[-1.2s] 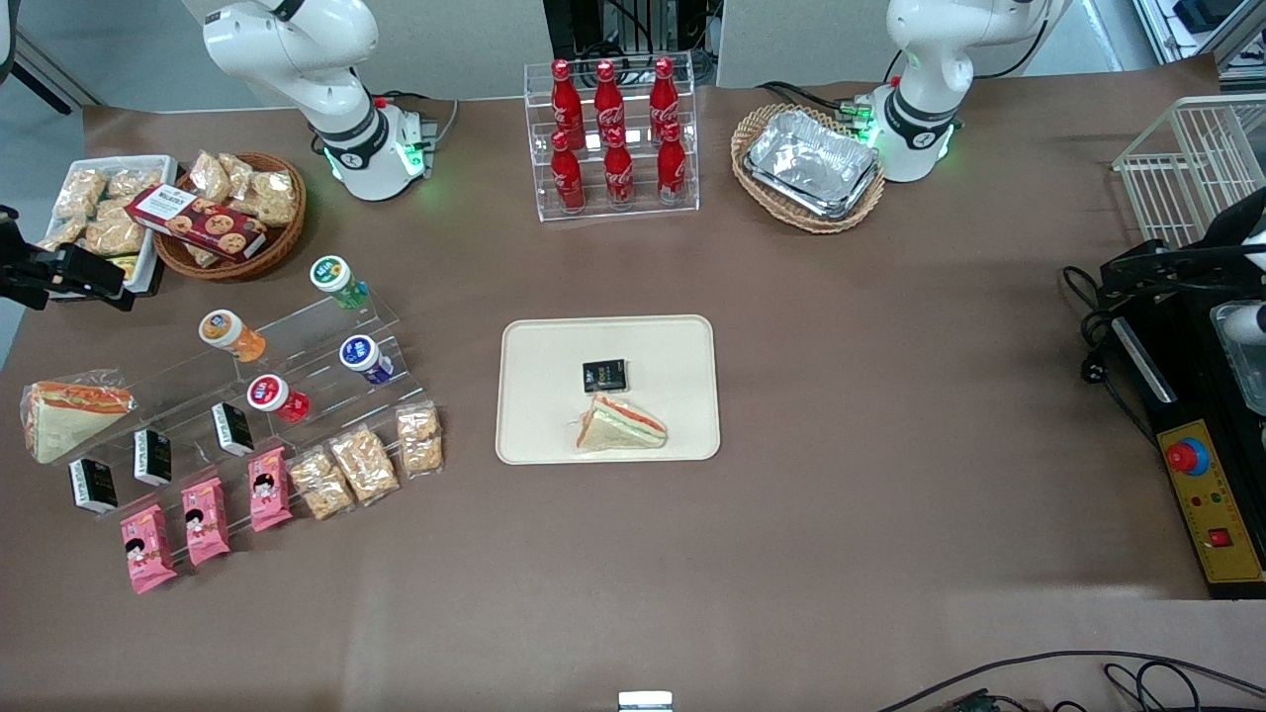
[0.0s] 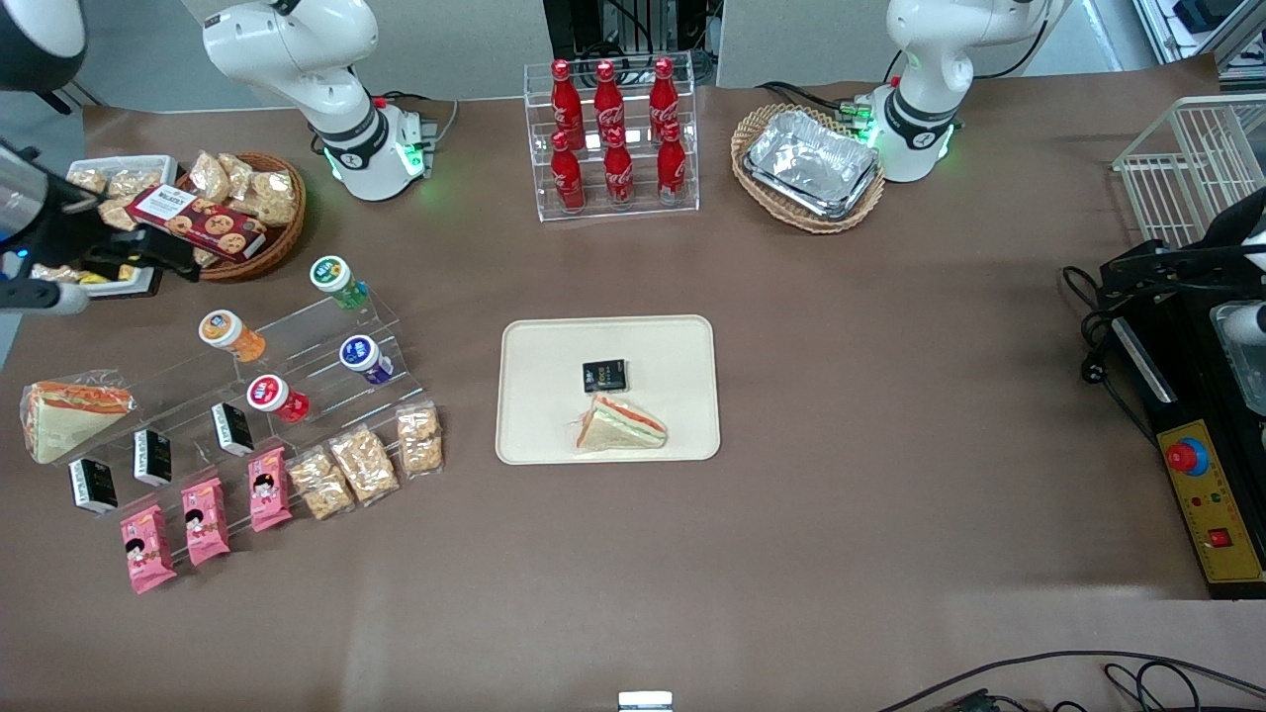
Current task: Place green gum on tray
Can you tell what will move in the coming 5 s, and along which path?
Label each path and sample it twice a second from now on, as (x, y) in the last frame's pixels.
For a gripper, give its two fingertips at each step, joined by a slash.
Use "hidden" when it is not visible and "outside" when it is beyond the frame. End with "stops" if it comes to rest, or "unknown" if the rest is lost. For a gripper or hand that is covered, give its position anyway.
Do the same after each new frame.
green gum bottle: (340, 283) (340, 283) (340, 283) (340, 283) (344, 283) (352, 283) (330, 288) (275, 268) (277, 248) (342, 265) (419, 293)
gripper: (126, 274)/(199, 274) (199, 256)/(264, 252) (254, 277)/(314, 272) (284, 290)/(340, 285) (316, 280)/(369, 278) (338, 280)/(371, 279) (323, 286)/(357, 283) (247, 265)/(286, 260) (239, 243)/(280, 237) (337, 245)/(377, 243) (424, 284)/(461, 284)

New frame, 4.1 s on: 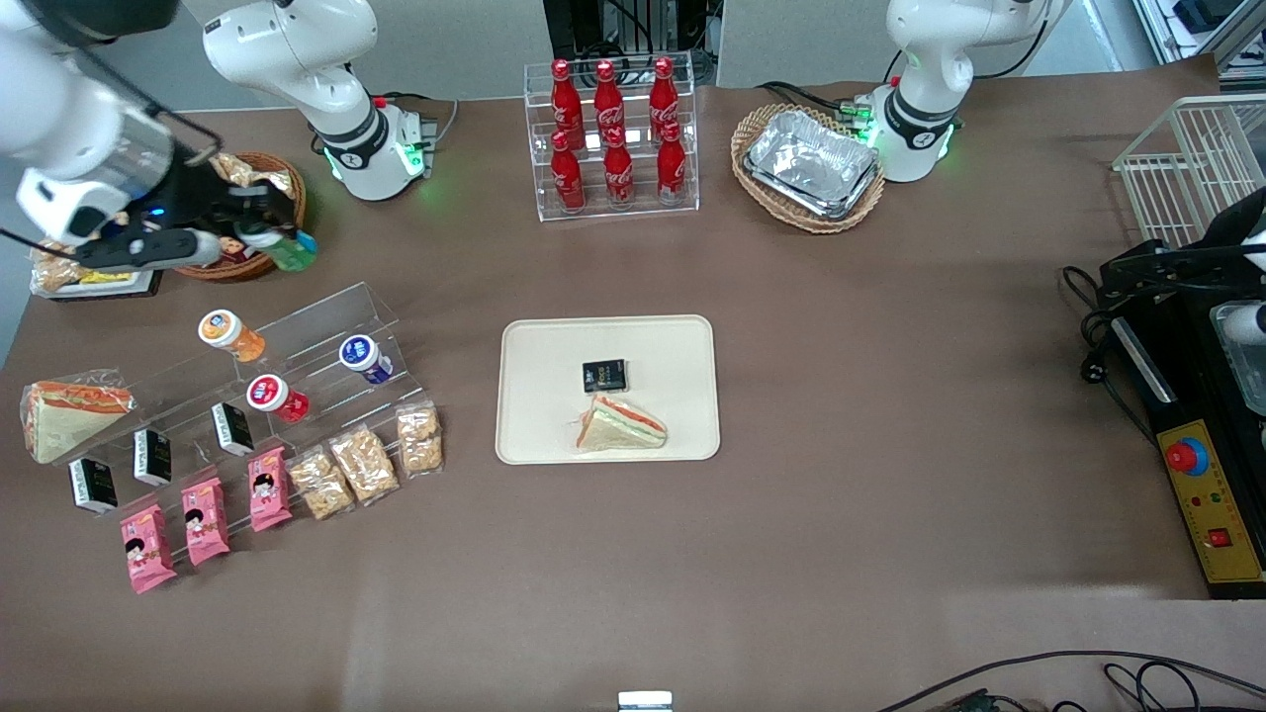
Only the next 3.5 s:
green gum bottle: (283, 243) (360, 272) (437, 300) (502, 326) (517, 342) (528, 354) stops
gripper: (257, 238)/(298, 233) (358, 256)/(398, 254) (441, 293)/(476, 294) (486, 325)/(518, 327) (513, 346)/(543, 347) (513, 352)/(547, 353) (474, 366)/(522, 369) (321, 365)/(378, 357)

